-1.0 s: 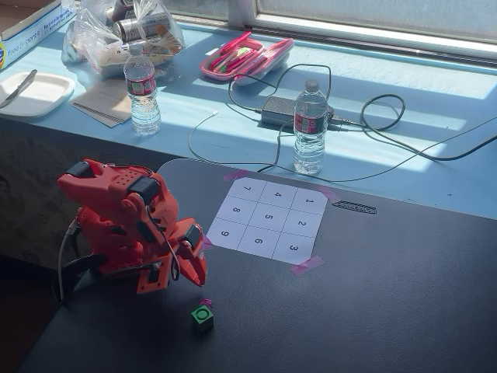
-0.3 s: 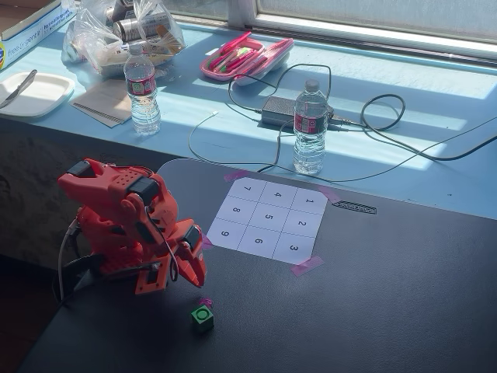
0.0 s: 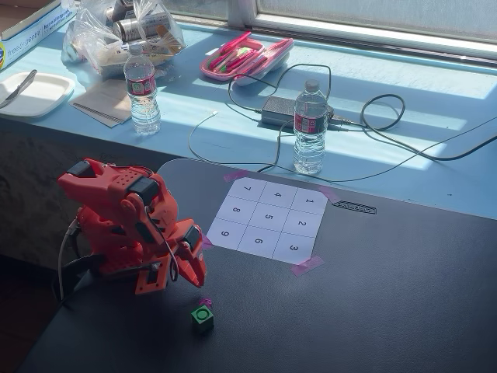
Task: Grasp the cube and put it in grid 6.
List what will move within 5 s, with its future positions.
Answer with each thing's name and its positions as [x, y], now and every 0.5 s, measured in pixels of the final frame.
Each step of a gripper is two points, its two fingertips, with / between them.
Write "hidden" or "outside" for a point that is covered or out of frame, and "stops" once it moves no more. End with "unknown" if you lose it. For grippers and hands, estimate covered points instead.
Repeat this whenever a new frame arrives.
green cube: [203, 319] [203, 319] [203, 319] [203, 319] [203, 319] [203, 319] [203, 320] [205, 312] [220, 273] [236, 243] hidden
gripper: [207, 286]/[207, 286] [206, 287]/[206, 287] [205, 285]/[199, 285] [202, 289]/[191, 285] [198, 302]/[184, 290] [199, 321]/[186, 305] [203, 330]/[196, 320] [205, 325]/[200, 319] [226, 279]/[218, 275] [250, 241]/[240, 240] [257, 232]/[247, 231]

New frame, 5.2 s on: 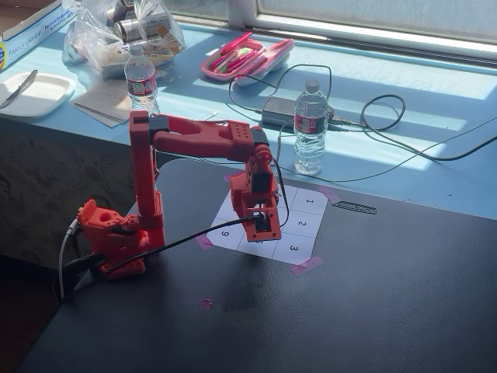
gripper: [258, 232]/[249, 231] [263, 241]/[254, 240] [263, 241]/[245, 240] [268, 228]/[242, 226] [270, 252]/[269, 252] [240, 278]/[239, 277] [223, 279]/[222, 279] [214, 281]/[213, 280] [219, 279]/[219, 279] [222, 276]/[222, 276] [224, 275]/[223, 275]

